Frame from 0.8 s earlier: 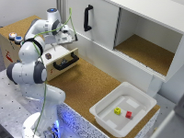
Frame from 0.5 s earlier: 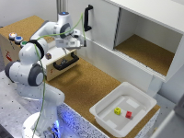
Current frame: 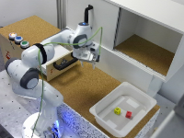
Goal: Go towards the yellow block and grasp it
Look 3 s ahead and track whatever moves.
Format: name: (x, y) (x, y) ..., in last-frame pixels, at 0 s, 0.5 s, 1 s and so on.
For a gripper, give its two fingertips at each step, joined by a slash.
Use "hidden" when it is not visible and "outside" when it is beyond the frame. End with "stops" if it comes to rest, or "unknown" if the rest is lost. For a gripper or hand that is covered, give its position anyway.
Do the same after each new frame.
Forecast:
gripper: (93, 63)/(83, 62) (104, 78)/(95, 75) (116, 94)/(106, 89) (122, 102)/(112, 97) (123, 105)/(114, 100) (124, 109)/(114, 103) (124, 111)/(114, 105)

